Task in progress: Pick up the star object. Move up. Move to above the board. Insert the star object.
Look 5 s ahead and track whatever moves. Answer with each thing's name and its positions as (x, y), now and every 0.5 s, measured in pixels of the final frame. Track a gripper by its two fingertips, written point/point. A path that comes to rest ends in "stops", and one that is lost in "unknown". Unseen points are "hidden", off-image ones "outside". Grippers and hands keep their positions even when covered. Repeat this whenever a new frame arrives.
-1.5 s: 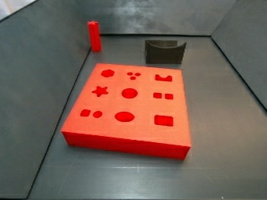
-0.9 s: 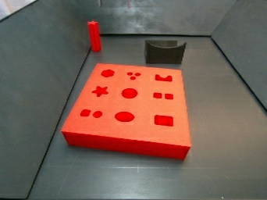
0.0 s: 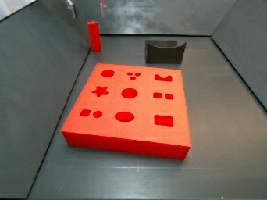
red star-shaped peg: (95, 37) (94, 36) (93, 36) (92, 35) (92, 35) (92, 28) (90, 16) hidden hidden hidden hidden
gripper: (102, 17)/(78, 18) (103, 27)/(80, 28) (102, 34)/(79, 35) (97, 32)/(87, 33) (98, 32)/(88, 32) (98, 26)/(88, 27) (96, 12)/(85, 13) outside outside outside outside

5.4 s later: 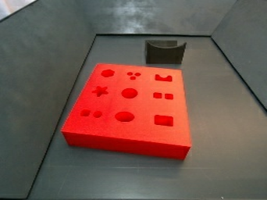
red star-shaped peg: hidden hidden (89, 11) (89, 31) (91, 49) (92, 60) (94, 66) (96, 69) (94, 72) (89, 75) (91, 77)
red board with shaped holes: (131, 108) (131, 108) (131, 108) (131, 108) (131, 108) (131, 108) (131, 108) (131, 108) (128, 108) (125, 108) (127, 109)
gripper: outside outside (103, 2)/outside (101, 37)/(86, 33) (103, 46)/(89, 42) (104, 58)/(91, 54) (106, 64)/(93, 59) (107, 68)/(95, 63) (107, 70)/(95, 64) (98, 77)/(87, 71) (101, 80)/(88, 75)

